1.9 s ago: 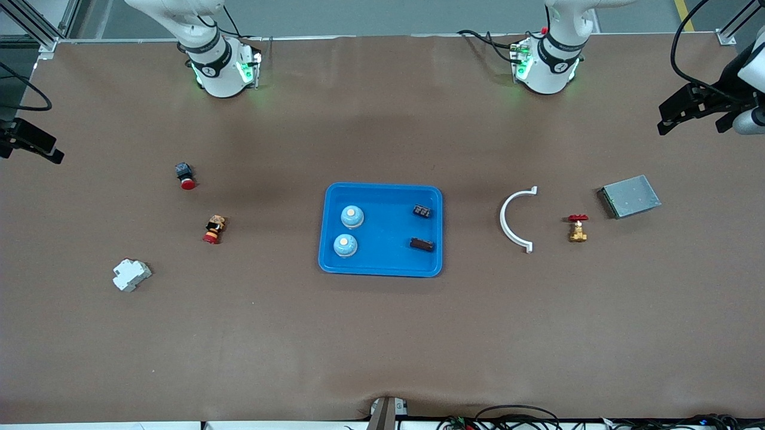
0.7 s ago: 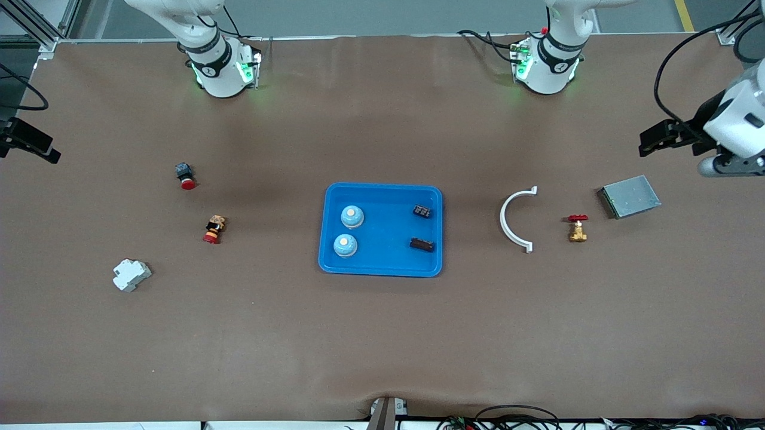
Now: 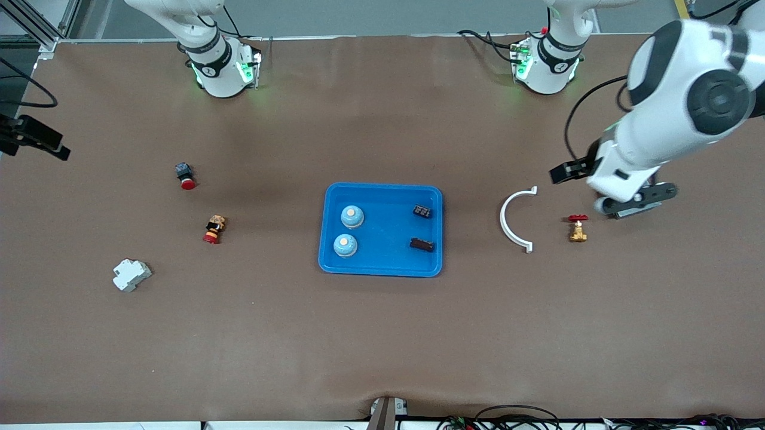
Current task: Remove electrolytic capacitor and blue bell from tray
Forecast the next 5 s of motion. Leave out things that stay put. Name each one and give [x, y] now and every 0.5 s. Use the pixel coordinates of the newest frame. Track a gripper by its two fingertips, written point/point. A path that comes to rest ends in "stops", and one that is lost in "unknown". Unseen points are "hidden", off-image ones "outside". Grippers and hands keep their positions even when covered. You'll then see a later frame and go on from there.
black electrolytic capacitor: [422, 211] [422, 211] [422, 211] [422, 211] [422, 211] [422, 211] [422, 211] [445, 217] [482, 227] [526, 237] [591, 242]
robot's left gripper: [558, 180]/[598, 169] [484, 202]/[516, 184] [440, 210]/[465, 188] [422, 219]/[438, 193] [421, 221]/[430, 199] [419, 221]/[425, 201] [420, 221]/[424, 209] [420, 226]/[424, 216] [459, 231]/[464, 219] [523, 240]/[529, 229] [587, 246]/[594, 236]
robot's right gripper: [19, 152]/[67, 156] [89, 156]/[134, 157] [161, 187]/[199, 190] [224, 201]/[259, 205] [263, 207]/[296, 213] [298, 210]/[330, 216] [316, 211]/[347, 215] [332, 214]/[362, 218] [338, 215]/[368, 219] stops

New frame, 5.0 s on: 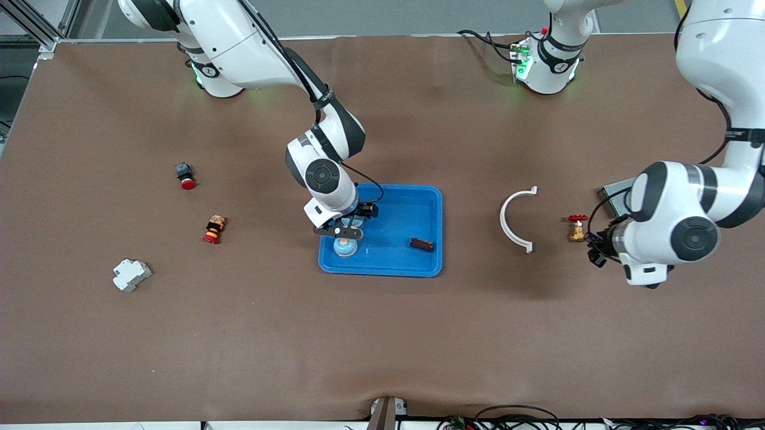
blue bell: [351, 216] [351, 216] [351, 216] [292, 213] [220, 218] [170, 230] [167, 238] [165, 246] [165, 252] stops
black electrolytic capacitor: [596, 242] [619, 252] [617, 254] [614, 256] [612, 257] hidden hidden hidden [612, 257] stops
robot's left gripper: [591, 246]/[598, 236] [617, 258]/[625, 249] [615, 259]/[623, 251] [611, 265]/[632, 245] [590, 267]/[610, 241] [550, 261]/[567, 231] [488, 264]/[502, 232] [452, 273]/[462, 242] [426, 265]/[435, 237] [419, 261]/[428, 234] [419, 256]/[425, 238]
robot's right gripper: [340, 212]/[369, 215] [344, 213]/[364, 215] [343, 212]/[363, 214] [301, 200]/[325, 202] [205, 215]/[229, 210] [136, 237]/[158, 228] [141, 253]/[162, 243] [148, 253]/[167, 243] [154, 253]/[172, 243] [155, 254]/[173, 243] [147, 255]/[175, 240]

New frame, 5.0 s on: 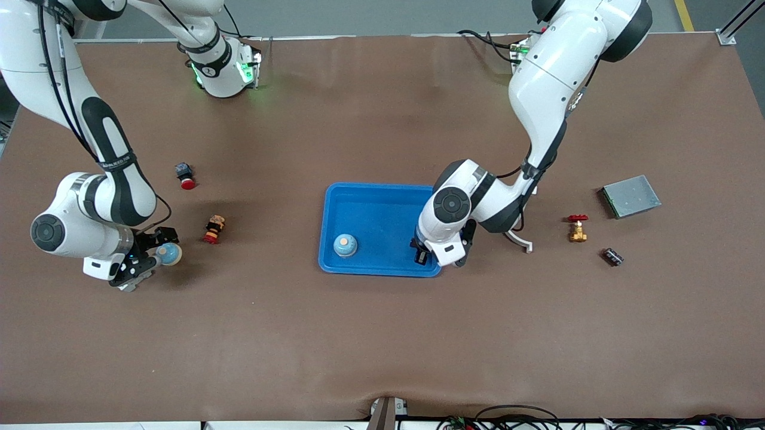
blue bell: [345, 245] [345, 245] [345, 245] [345, 245] [345, 245] [345, 245] [345, 245] [345, 245] [345, 245] [345, 245] [327, 242]
dark brown electrolytic capacitor: [422, 245] [421, 248] [428, 261] [450, 251] [481, 238] [507, 231] [540, 222] [549, 221] stops
robot's left gripper: [419, 255]/[424, 239] [420, 254]/[423, 245] [427, 268]/[430, 258] [451, 255]/[454, 245] [483, 242]/[486, 231] [509, 235]/[513, 225] [542, 225]/[546, 216] [548, 227]/[553, 218] [550, 233]/[562, 211] [553, 240]/[569, 211] [560, 240]/[578, 210]
robot's right gripper: [148, 255]/[175, 240] [153, 244]/[182, 236] [192, 237]/[224, 240] [244, 235]/[275, 246] [284, 237]/[314, 251] [309, 244]/[338, 258] [321, 242]/[350, 255] [331, 239]/[359, 250] [330, 240]/[359, 250] [335, 243]/[355, 250] [335, 244]/[356, 252]

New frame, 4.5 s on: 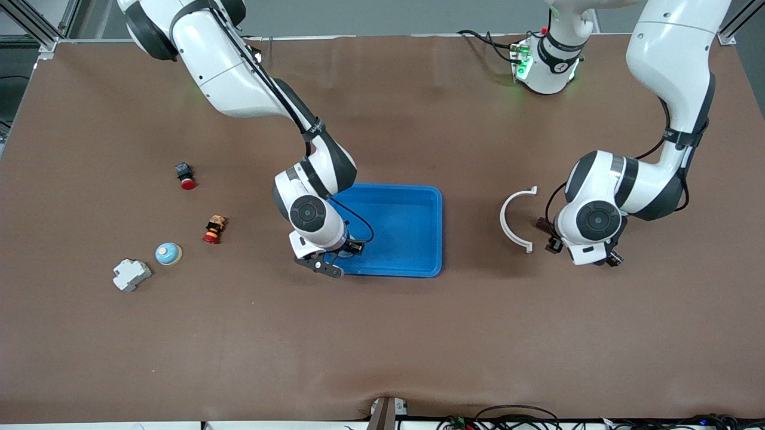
blue bell: [345, 245] [328, 242] [311, 240] [266, 242] [239, 246] [233, 241] [237, 243] stops
robot's left gripper: [553, 240]/[569, 211] [559, 240]/[577, 210] [588, 232]/[611, 202] [620, 206]/[654, 180] [637, 186]/[682, 168] [658, 180]/[708, 165] [676, 157]/[730, 149] [672, 146]/[725, 139] stops
robot's right gripper: [335, 243]/[355, 250] [335, 244]/[356, 251] [316, 240]/[339, 247] [249, 238]/[275, 241] [225, 248]/[248, 248] [222, 244]/[245, 242] [226, 244]/[248, 242] [226, 247]/[248, 246] [220, 246]/[250, 244] [199, 223]/[233, 220] [139, 174]/[178, 173]

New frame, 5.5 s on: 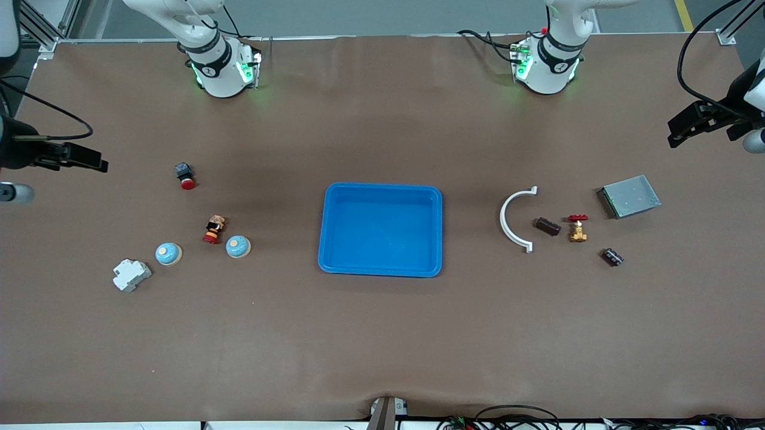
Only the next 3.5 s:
robot's left gripper: [672, 144]/[726, 137] [667, 143]/[721, 137] [659, 141]/[712, 137] [659, 137]/[711, 133] [659, 135]/[710, 131] [661, 134]/[714, 131] stops
robot's right gripper: [63, 166]/[107, 167] [37, 168]/[81, 172] [39, 177]/[84, 180] [47, 176]/[91, 179] [40, 172]/[85, 174] [25, 155]/[72, 157] stops

